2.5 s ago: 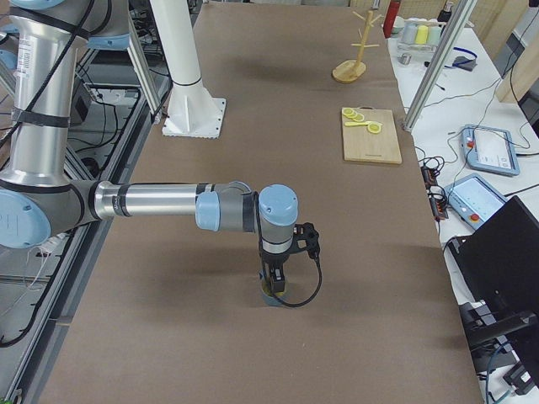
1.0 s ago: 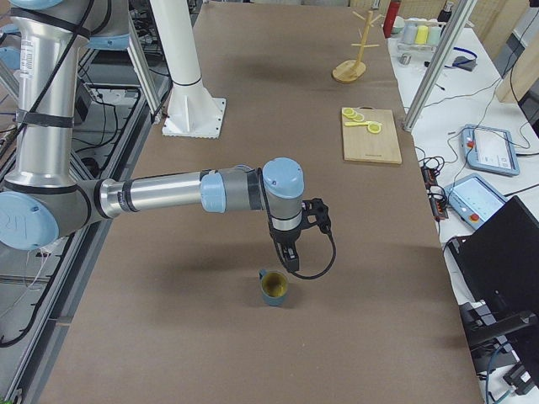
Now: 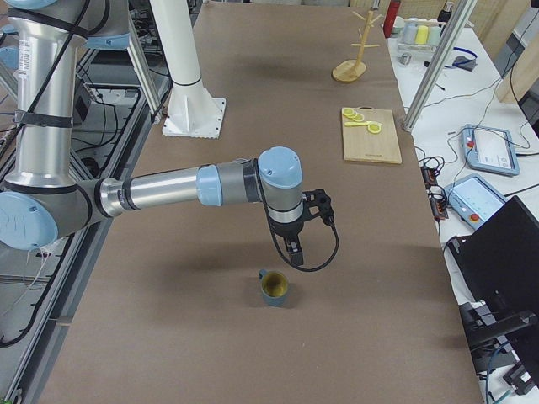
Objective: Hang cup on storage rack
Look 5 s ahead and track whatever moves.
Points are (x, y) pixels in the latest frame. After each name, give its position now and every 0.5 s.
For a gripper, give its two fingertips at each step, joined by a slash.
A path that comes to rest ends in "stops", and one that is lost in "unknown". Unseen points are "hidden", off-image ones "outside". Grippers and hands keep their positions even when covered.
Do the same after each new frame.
blue cup with yellow interior: (274, 288) (274, 288) (274, 288) (274, 288) (274, 288) (274, 288) (274, 288) (274, 288) (274, 288) (287, 268) (313, 227)
robot's right gripper: (287, 235)/(296, 264) (274, 260)/(283, 289) (254, 281)/(264, 309) (254, 286)/(263, 315) (267, 280)/(274, 310) (281, 275)/(286, 305) (292, 273)/(292, 298) (282, 282)/(282, 304) (277, 286)/(277, 303) (279, 292)/(279, 293) (311, 260)/(311, 261)

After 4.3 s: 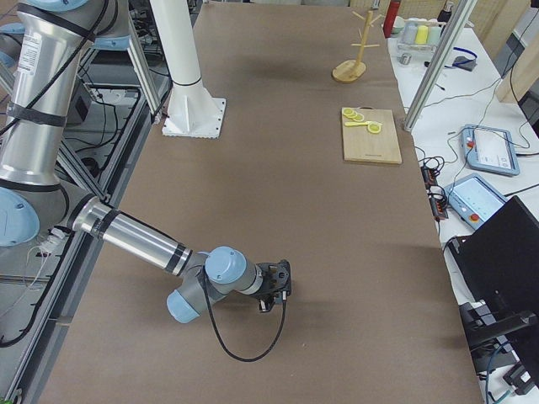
blue cup with yellow interior: (274, 288) (300, 247) (327, 207) (332, 167) (319, 127) (307, 112) (296, 113) (290, 114) stops
robot's left gripper: outside outside outside outside outside outside/(319, 2) outside/(319, 2) outside/(320, 3) outside/(320, 4) (327, 2)/(321, 8) (325, 26)/(318, 29)
robot's right gripper: (277, 291)/(277, 298) (291, 283)/(291, 284) (328, 227)/(328, 228) (343, 159)/(343, 160) (320, 122)/(320, 123) (298, 110)/(298, 111) (289, 111)/(289, 111) (287, 114)/(287, 114) (294, 109)/(290, 115) (312, 103)/(306, 116) (332, 131)/(330, 147)

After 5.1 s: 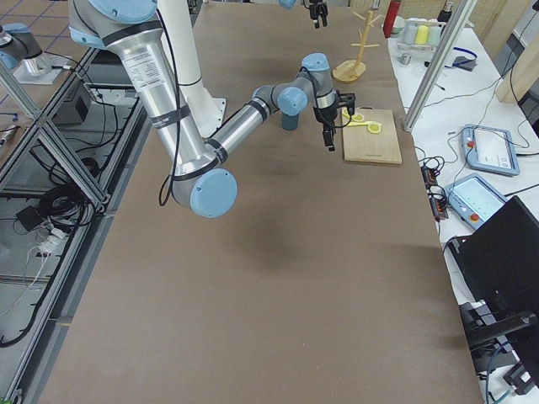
blue cup with yellow interior: (290, 116) (290, 116) (290, 116) (290, 116) (290, 116) (290, 116) (290, 116) (290, 116) (290, 116) (296, 109) (303, 103)
robot's left gripper: (324, 30)/(317, 32) (317, 57)/(308, 61) (301, 78)/(290, 81) (287, 96)/(275, 100) (287, 108)/(275, 111) (287, 109)/(276, 112) (292, 107)/(283, 109) (293, 106)/(284, 109) (291, 107)/(284, 110) (288, 107)/(285, 108) (295, 101)/(293, 101)
robot's right gripper: (334, 137)/(333, 152) (341, 173)/(346, 192) (338, 223)/(348, 247) (321, 252)/(332, 279) (317, 257)/(327, 285) stops

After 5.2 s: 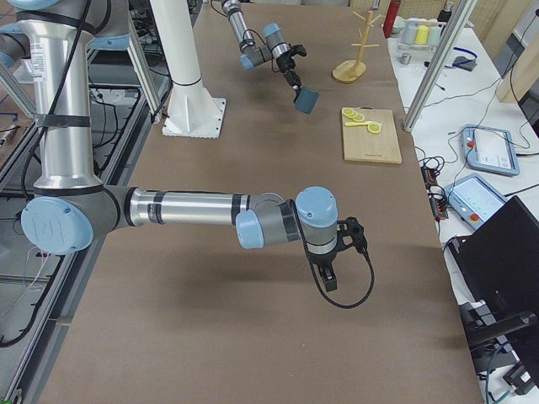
blue cup with yellow interior: (306, 100) (328, 81) (350, 62) (373, 42) (383, 31) (377, 29) (374, 28) (371, 28) stops
robot's left gripper: (301, 96)/(299, 96) (319, 81)/(319, 79) (337, 64)/(339, 61) (359, 46)/(362, 42) (371, 34)/(374, 30) (365, 32)/(368, 28) (361, 32)/(363, 29) (357, 31)/(360, 28) (356, 31)/(358, 27) (356, 32)/(358, 29) (350, 37)/(361, 22)

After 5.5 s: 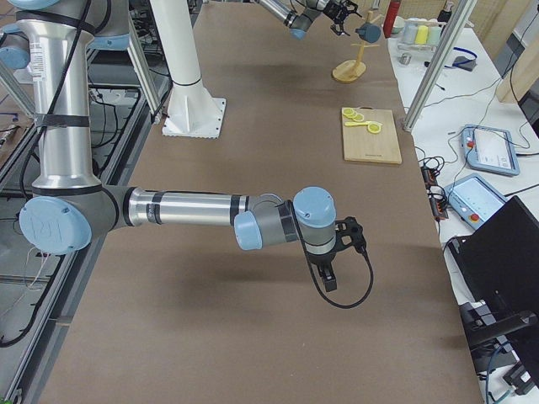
robot's left gripper: (349, 37)/(360, 20) (345, 34)/(355, 17) (328, 34)/(337, 17) (316, 38)/(318, 27) (324, 30)/(318, 27) (336, 20)/(327, 28) (338, 8)/(329, 20) (325, 1)/(318, 10) outside outside outside
robot's right gripper: (318, 257)/(329, 285) (318, 257)/(328, 286) (318, 257)/(328, 286) (318, 257)/(328, 286) (318, 257)/(328, 285) (318, 257)/(328, 285) (318, 257)/(328, 286) (318, 257)/(328, 286) (313, 262)/(322, 292) (299, 295)/(308, 325) (298, 307)/(308, 337)

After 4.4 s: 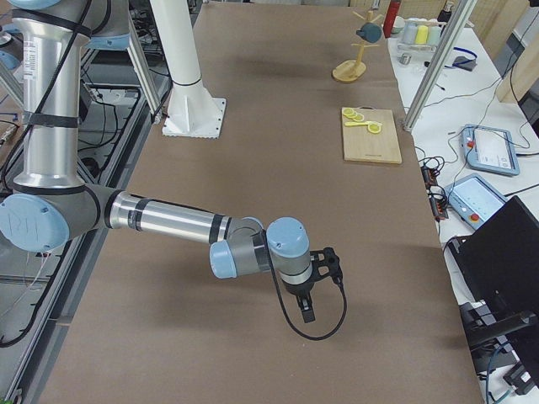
robot's right gripper: (301, 287)/(309, 317) (297, 307)/(307, 337) (302, 296)/(310, 326) (295, 267)/(300, 297) (287, 255)/(290, 285) (287, 252)/(290, 281) stops

